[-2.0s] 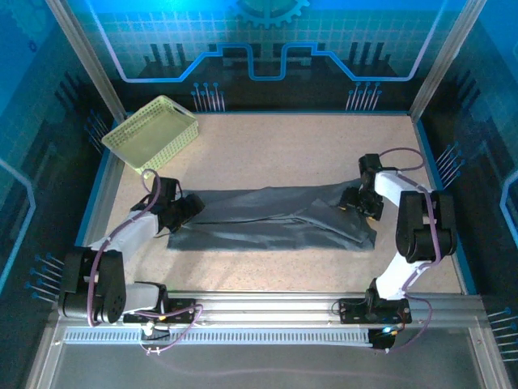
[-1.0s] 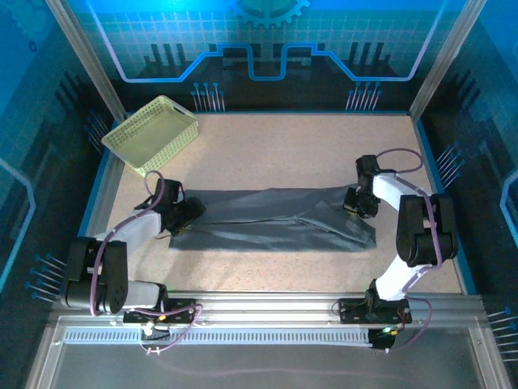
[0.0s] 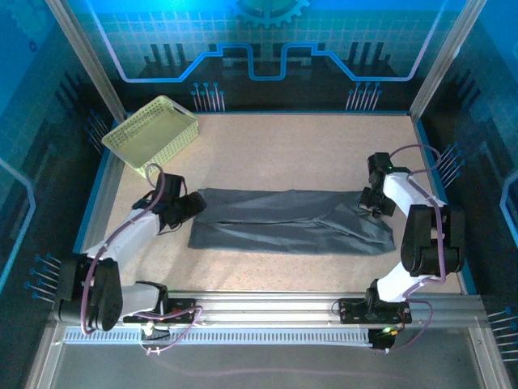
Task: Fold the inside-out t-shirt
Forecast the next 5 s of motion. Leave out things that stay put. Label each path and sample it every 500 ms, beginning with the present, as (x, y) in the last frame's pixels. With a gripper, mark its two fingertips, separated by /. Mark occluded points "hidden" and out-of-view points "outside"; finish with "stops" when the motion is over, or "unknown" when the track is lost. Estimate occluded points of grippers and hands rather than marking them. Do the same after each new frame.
grey t-shirt: (291, 222) (301, 219) (313, 215) (314, 215) (317, 214) (322, 214) (311, 220) (299, 225) (295, 227) (290, 229) (288, 229)
robot's left gripper: (182, 216)/(200, 205) (203, 227)/(219, 222) (222, 235)/(240, 231) (215, 226)/(230, 222) (233, 233)/(244, 231) (243, 234)/(254, 232) (240, 236)/(248, 234) stops
robot's right gripper: (374, 212)/(375, 212) (382, 201)/(382, 201) (388, 184)/(389, 184) (385, 180)/(386, 180) (385, 173)/(386, 173) (378, 168)/(379, 168) (337, 181)/(337, 181) (306, 198)/(307, 198) (285, 203)/(285, 202) (270, 210)/(270, 210) (261, 214)/(266, 213)

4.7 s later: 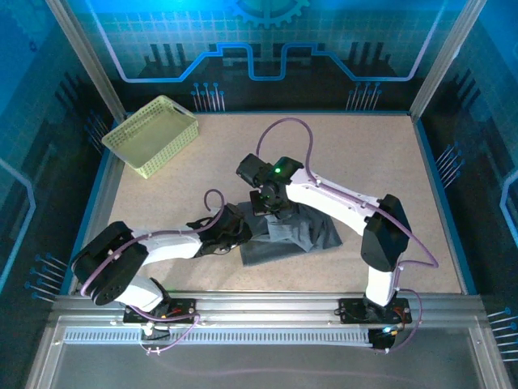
grey t-shirt: (288, 229) (288, 229) (288, 229) (288, 229) (288, 229) (287, 222) (288, 221) stops
robot's left gripper: (240, 237)/(247, 233) (221, 243)/(231, 237) (239, 216)/(253, 212) (270, 215)/(290, 215) (249, 230)/(264, 228) (263, 197)/(276, 196) (258, 183)/(275, 182) (261, 203)/(274, 201) (271, 182)/(287, 183) (292, 189)/(308, 198) (291, 192)/(297, 195)
robot's right gripper: (267, 210)/(268, 210) (252, 218)/(264, 216) (307, 199)/(320, 199) (319, 203)/(335, 205) (295, 193)/(308, 195) (312, 227)/(326, 231) (313, 198)/(328, 202) (316, 231)/(331, 234) (322, 210)/(337, 215) (333, 196)/(348, 201) (329, 201)/(344, 206)

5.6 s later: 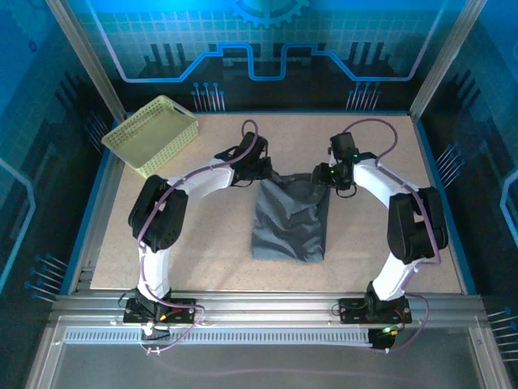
robot's left gripper: (265, 170)/(267, 170) (254, 173)/(267, 172) (274, 177)/(291, 191) (268, 172)/(283, 187) (256, 158)/(268, 165) (256, 161)/(273, 173) (271, 163)/(289, 183) (263, 159)/(279, 176) (253, 147)/(269, 161) (249, 158)/(270, 172) (257, 169)/(273, 180)
robot's right gripper: (317, 180)/(331, 183) (314, 176)/(328, 178) (315, 175)/(329, 177) (315, 175)/(328, 177) (313, 174)/(326, 175) (315, 171)/(329, 172) (317, 179)/(332, 180) (317, 180)/(332, 181) (312, 177)/(327, 178) (308, 179)/(323, 179) (315, 178)/(319, 178)

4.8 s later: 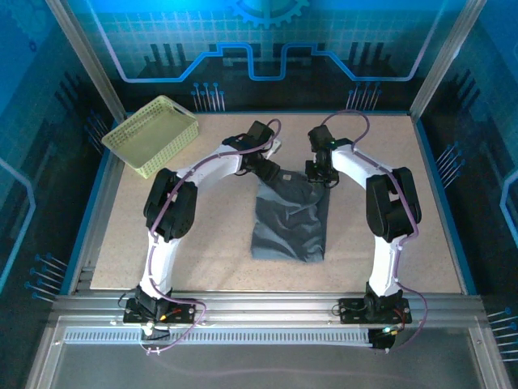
grey t-shirt: (291, 216) (291, 216) (291, 215) (293, 213) (293, 215) (295, 217) (299, 219) (301, 221) (301, 220) (286, 207) (264, 190)
robot's left gripper: (256, 162)/(271, 172) (258, 173)/(271, 181) (265, 171)/(267, 172) (269, 162)/(275, 163) (247, 169)/(266, 169) (246, 206)/(262, 204) (254, 213)/(260, 212) (252, 220)/(263, 219) (257, 227)/(265, 227) (257, 227)/(259, 227) (237, 219)/(244, 218)
robot's right gripper: (313, 179)/(319, 179) (317, 178)/(318, 178) (326, 167)/(327, 167) (327, 168)/(330, 168) (326, 173)/(342, 174) (312, 208)/(324, 209) (323, 207)/(324, 207) (331, 230)/(344, 233) (317, 253)/(329, 257) (306, 225)/(311, 226) (295, 203)/(304, 204)

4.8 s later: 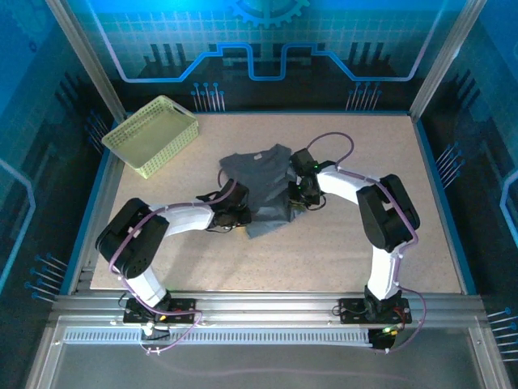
grey t-shirt: (265, 190) (264, 190) (266, 190) (278, 203) (281, 206) (282, 207) (285, 210) (287, 213) stops
robot's left gripper: (243, 219)/(247, 218) (236, 221)/(245, 220) (243, 224)/(243, 224) (238, 233)/(243, 232) (277, 172)/(290, 172) (308, 181)/(318, 180) (303, 172)/(309, 172) (299, 166)/(313, 164) (235, 172)/(255, 165) (241, 190)/(256, 183) (248, 186)/(259, 182)
robot's right gripper: (293, 202)/(298, 202) (299, 209)/(308, 210) (310, 213)/(310, 213) (314, 241)/(324, 242) (312, 221)/(325, 224) (308, 237)/(317, 239) (319, 244)/(319, 244) (320, 247)/(330, 249) (319, 201)/(339, 207) (308, 181)/(326, 186) (308, 184)/(320, 187)

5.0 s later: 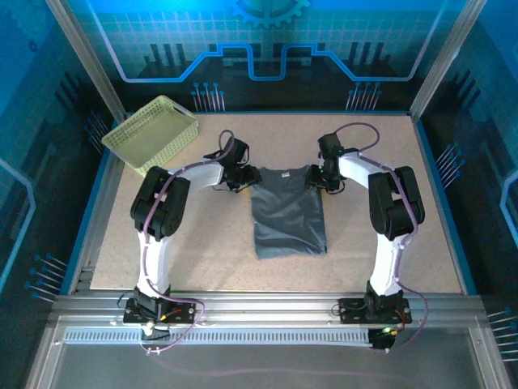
robot's left gripper: (249, 186)/(258, 182) (261, 182)/(262, 182) (255, 181)/(255, 181) (266, 175)/(266, 175) (269, 185)/(269, 185) (288, 182)/(289, 182) (271, 173)/(271, 173) (285, 184)/(290, 184) (273, 179)/(283, 177) (266, 182)/(281, 180) (271, 177)/(279, 176)
robot's right gripper: (308, 184)/(320, 187) (309, 184)/(311, 185) (312, 182)/(313, 182) (314, 175)/(315, 175) (314, 176)/(315, 176) (318, 181)/(319, 181) stops

